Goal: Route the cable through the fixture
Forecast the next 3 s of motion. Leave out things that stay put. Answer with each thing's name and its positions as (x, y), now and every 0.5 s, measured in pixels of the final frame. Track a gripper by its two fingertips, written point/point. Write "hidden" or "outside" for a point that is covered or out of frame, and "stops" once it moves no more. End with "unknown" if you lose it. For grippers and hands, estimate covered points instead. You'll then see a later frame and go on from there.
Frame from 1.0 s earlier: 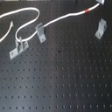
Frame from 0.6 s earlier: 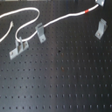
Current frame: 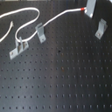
white cable with red band: (44, 25) (44, 24) (44, 23) stops
robot gripper: outside (99, 5)/(100, 3) (95, 8)/(96, 6) (94, 12)/(95, 10) (97, 12)/(98, 9) (98, 12)/(100, 10) (97, 16)/(98, 14)

